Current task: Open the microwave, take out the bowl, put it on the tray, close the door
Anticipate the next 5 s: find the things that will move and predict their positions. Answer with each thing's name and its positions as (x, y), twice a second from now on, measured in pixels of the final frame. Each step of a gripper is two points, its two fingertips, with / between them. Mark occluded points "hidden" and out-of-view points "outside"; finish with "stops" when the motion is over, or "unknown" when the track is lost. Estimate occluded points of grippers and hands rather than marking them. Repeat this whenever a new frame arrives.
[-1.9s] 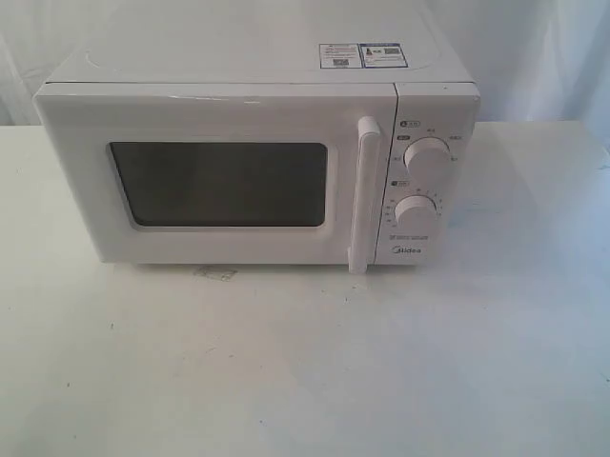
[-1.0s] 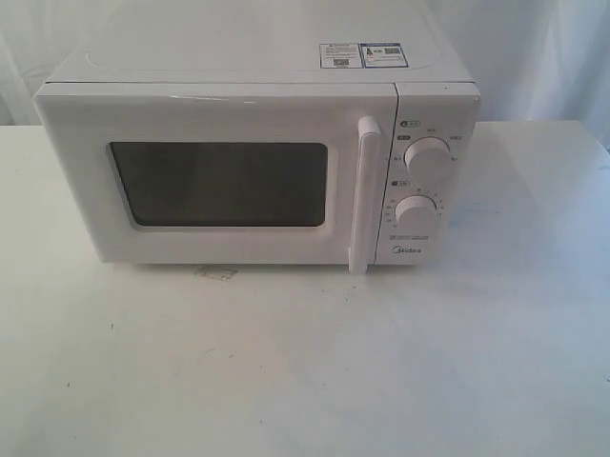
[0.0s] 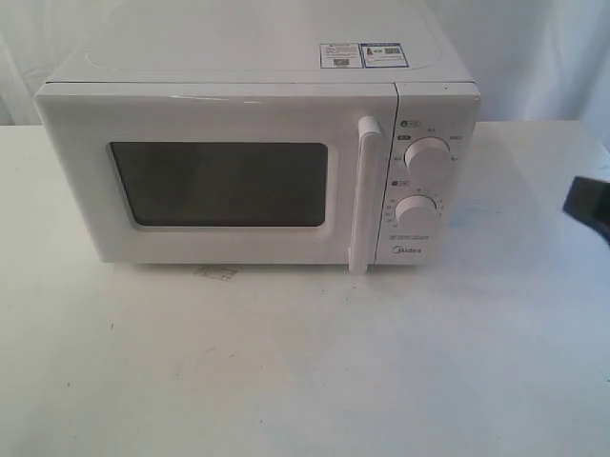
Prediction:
robot's right gripper: (575, 201)/(575, 201) (370, 247)/(370, 247) (372, 204)/(388, 185) (357, 204)/(391, 167) (349, 192)/(383, 160) (339, 194)/(370, 165) (334, 175)/(362, 152) (339, 168)/(362, 152) (333, 166)/(353, 156) (335, 165)/(350, 158) (332, 162)/(347, 156)

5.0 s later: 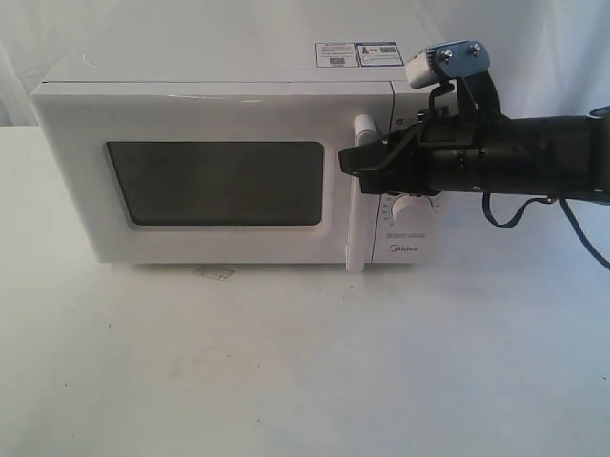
robot's right gripper: (332, 162)/(347, 156) (330, 163)/(346, 157) (330, 162)/(346, 156) (329, 162)/(346, 157) (334, 168)/(351, 162) (339, 168)/(355, 162) (338, 170)/(354, 163) (344, 174)/(361, 166) (259, 208)/(259, 208) (300, 215)/(311, 190) (332, 233)/(356, 187)

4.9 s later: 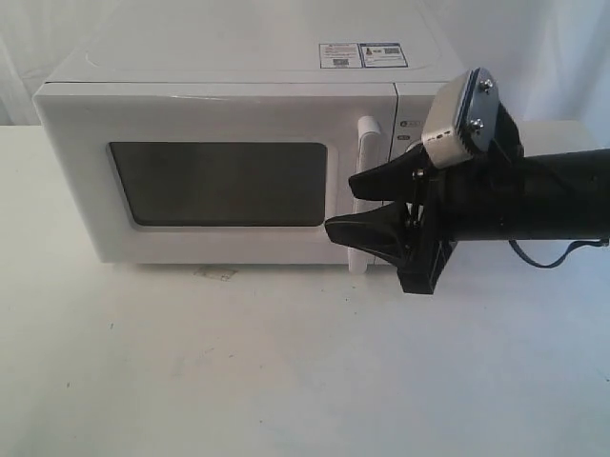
white microwave door: (223, 175) (223, 175) (223, 175) (223, 175) (222, 175) (221, 174) (221, 174) (221, 174) (221, 174) (220, 178) (218, 192)
robot's right gripper: (328, 231)/(350, 188) (352, 224)/(380, 175) (358, 185)/(393, 144) (346, 186)/(379, 149) (331, 189)/(363, 157) (324, 188)/(352, 158) (326, 186)/(354, 157) (328, 177)/(360, 151) (349, 156)/(364, 149) (333, 170)/(344, 161) (327, 197)/(335, 187)

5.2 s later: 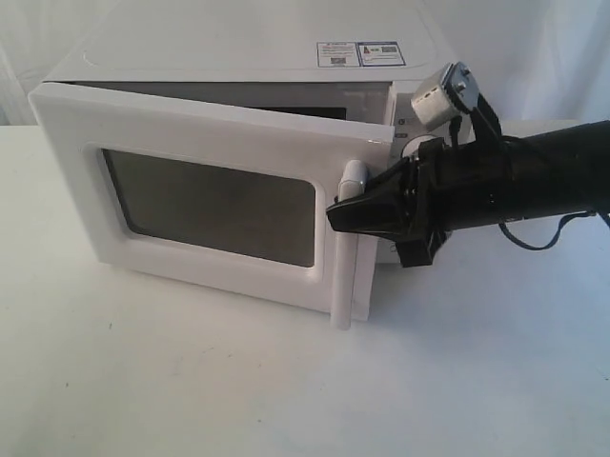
white microwave door: (216, 200) (216, 201) (210, 212) (204, 223) (197, 234) (142, 253) (87, 272) (53, 284) stops
robot's right gripper: (327, 214)/(333, 203) (320, 240)/(339, 209) (332, 238)/(340, 218) (396, 149)/(396, 149) (322, 236)/(322, 236) (218, 324)/(218, 324) (199, 298)/(200, 297) (264, 244)/(275, 206) (257, 214)/(269, 166) (266, 203)/(286, 159) (264, 208)/(283, 164)

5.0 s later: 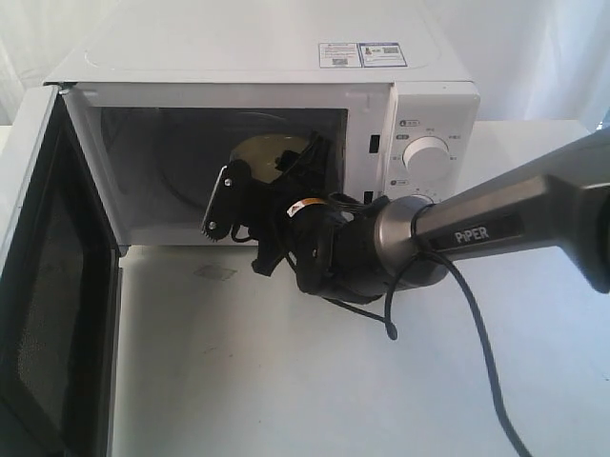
cream bowl: (275, 166) (280, 163) (285, 161) (257, 166) (232, 185) (303, 236) (374, 286) (421, 302) (451, 294) (482, 285) (492, 283)
robot's right gripper: (264, 208)/(283, 164) (268, 197)/(280, 174) (269, 196)/(270, 193) (257, 198)/(258, 196) (197, 223)/(198, 220) (187, 281)/(188, 277) (346, 338)/(346, 334) (456, 281)/(458, 278) (475, 279)/(476, 277) (470, 295)/(471, 293) (455, 311)/(475, 277)

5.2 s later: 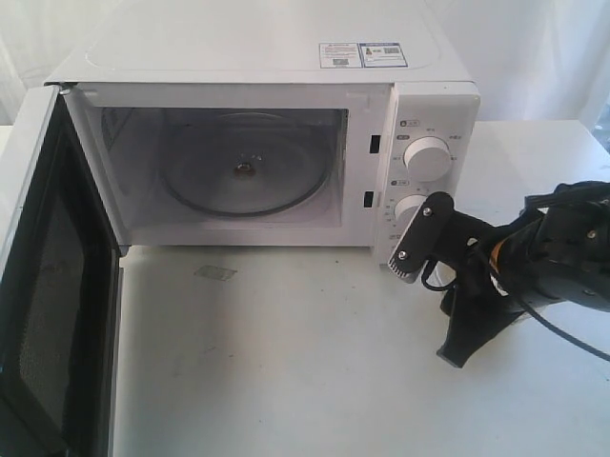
robot's right gripper: (454, 310)/(475, 276) (444, 235)/(473, 197) (461, 93)/(500, 76) (450, 245)/(450, 245) (433, 339)/(433, 339) (428, 400)/(428, 400) (373, 387)/(373, 387) (366, 410)/(366, 410) (374, 432)/(374, 432) (376, 438)/(376, 438) (376, 439)/(376, 439)

